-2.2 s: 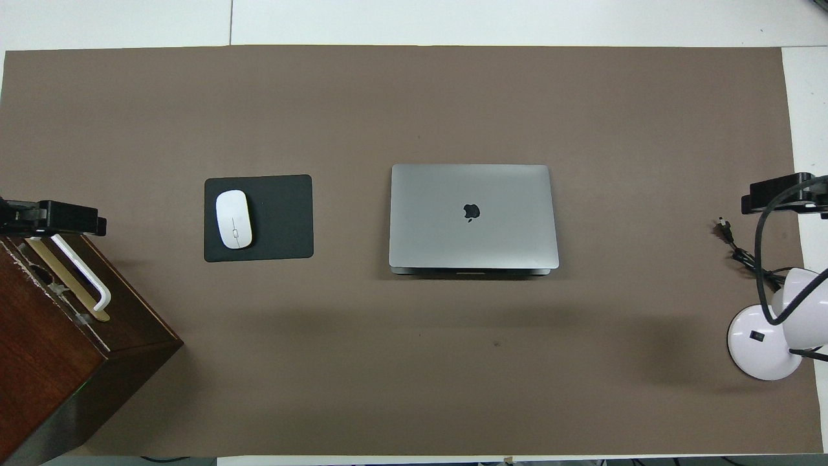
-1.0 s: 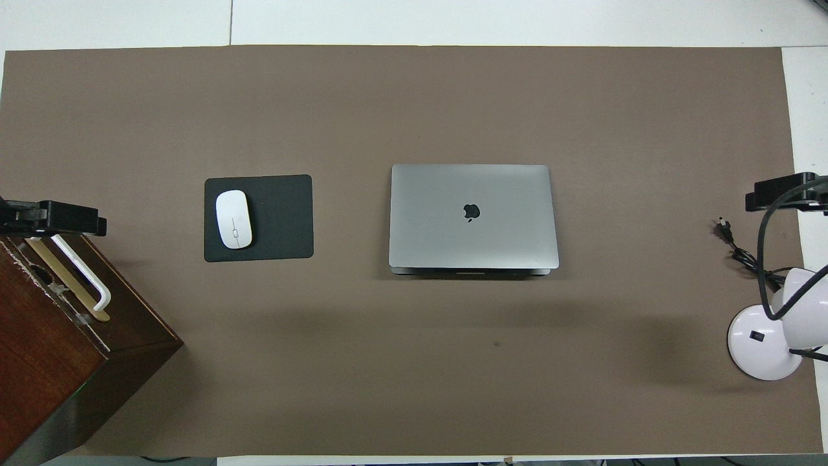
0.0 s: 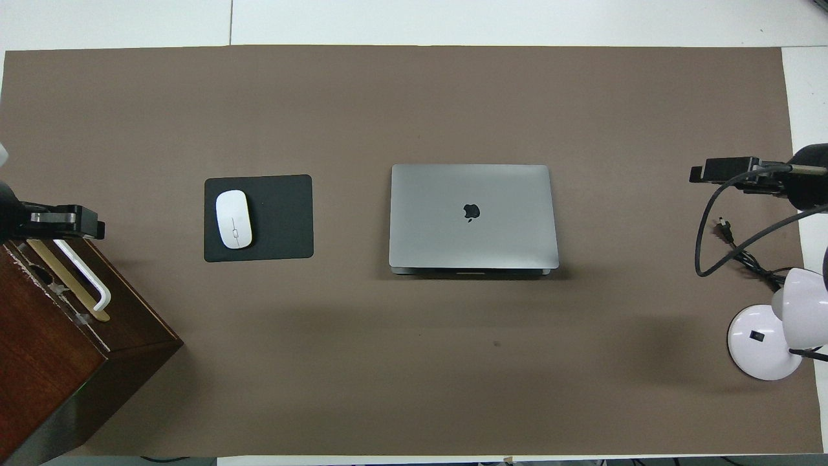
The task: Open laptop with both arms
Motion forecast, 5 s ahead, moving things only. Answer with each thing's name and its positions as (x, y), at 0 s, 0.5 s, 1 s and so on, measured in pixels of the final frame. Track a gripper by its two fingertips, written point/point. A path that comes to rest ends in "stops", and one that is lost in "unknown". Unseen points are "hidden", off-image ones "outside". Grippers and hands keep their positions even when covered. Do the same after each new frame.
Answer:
robot's left gripper: (99, 229)/(67, 230) (98, 227)/(97, 227) (197, 235)/(197, 234) (257, 263)/(257, 263) (310, 283)/(310, 283) (346, 285)/(345, 285) (374, 285)/(373, 285) (384, 283)/(384, 283) (387, 280)/(386, 279) (393, 266)/(393, 266) (398, 258)/(397, 258)
robot's right gripper: (744, 185)/(693, 173) (690, 197)/(655, 167) (657, 201)/(642, 153) (605, 224)/(594, 178) (574, 250)/(566, 206) (566, 263)/(557, 221) (543, 269)/(535, 229) (537, 271)/(529, 231) (514, 286)/(504, 247) stops

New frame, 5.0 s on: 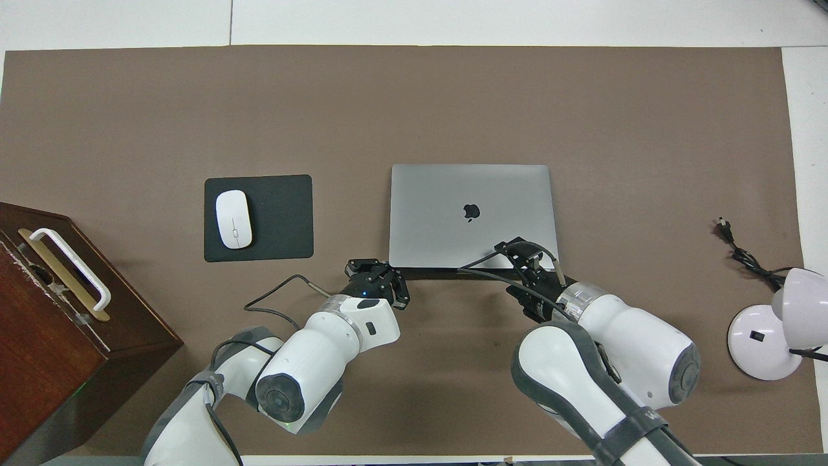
robot's right gripper: (509, 285)/(498, 247) (509, 285)/(498, 247) (510, 284)/(498, 247) (510, 284)/(498, 247) (510, 285)/(498, 247) (509, 282)/(497, 245) (506, 268)/(494, 230) (501, 257)/(488, 219) (498, 243)/(485, 207) (491, 203)/(478, 165) (494, 160)/(483, 118)

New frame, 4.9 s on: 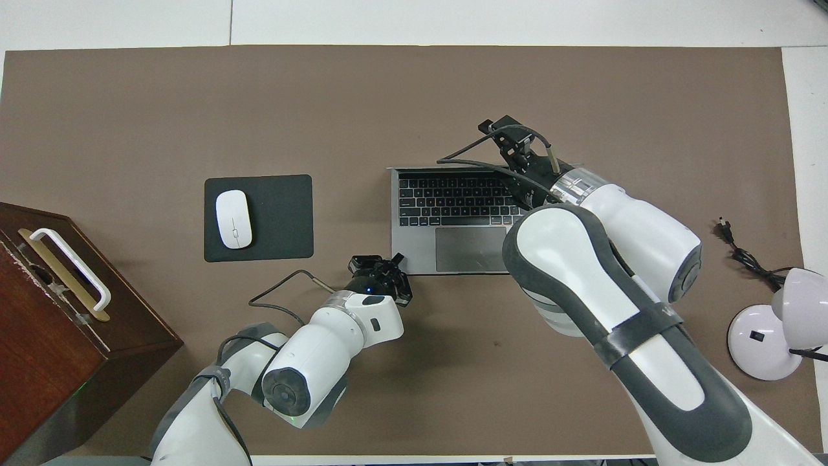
silver laptop: (474, 217) (475, 199) (475, 189) stops
robot's left gripper: (400, 255)/(400, 255) (400, 255)/(400, 255) (400, 255)/(400, 255) (400, 255)/(400, 255) (400, 255)/(400, 255) (397, 251)/(396, 250) (389, 240)/(389, 240) (366, 233)/(365, 233) (343, 230)/(329, 226) (301, 227)/(249, 216) (201, 226)/(145, 225)
robot's right gripper: (495, 168)/(484, 126) (488, 137)/(478, 94) (492, 113)/(483, 66) (486, 105)/(478, 58) (446, 79)/(429, 28) (516, 66)/(477, 38) (608, 85)/(563, 70) (713, 107)/(658, 105) (771, 136)/(704, 142) (773, 160)/(705, 162) (766, 181)/(699, 179)

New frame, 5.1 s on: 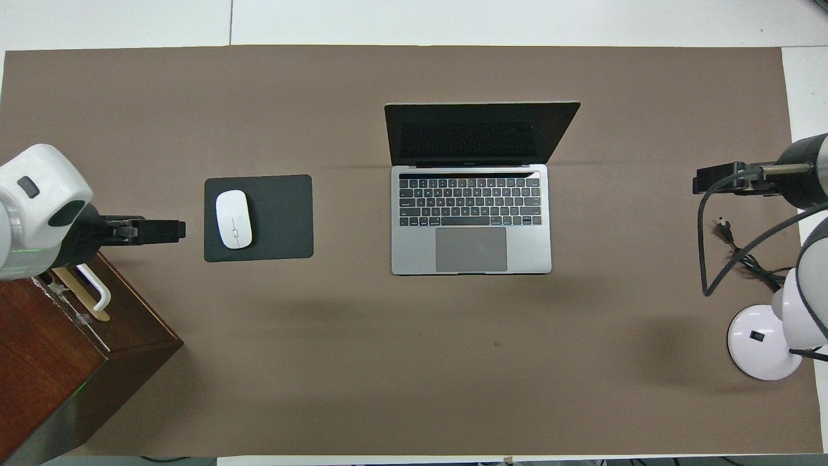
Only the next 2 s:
robot's left gripper: (178, 227)/(119, 226) (102, 249)/(32, 250) (65, 268)/outside (43, 266)/outside (44, 256)/outside
robot's right gripper: (765, 187)/(699, 185) (799, 180)/(726, 178) outside/(760, 172) outside/(763, 191) outside/(775, 208)

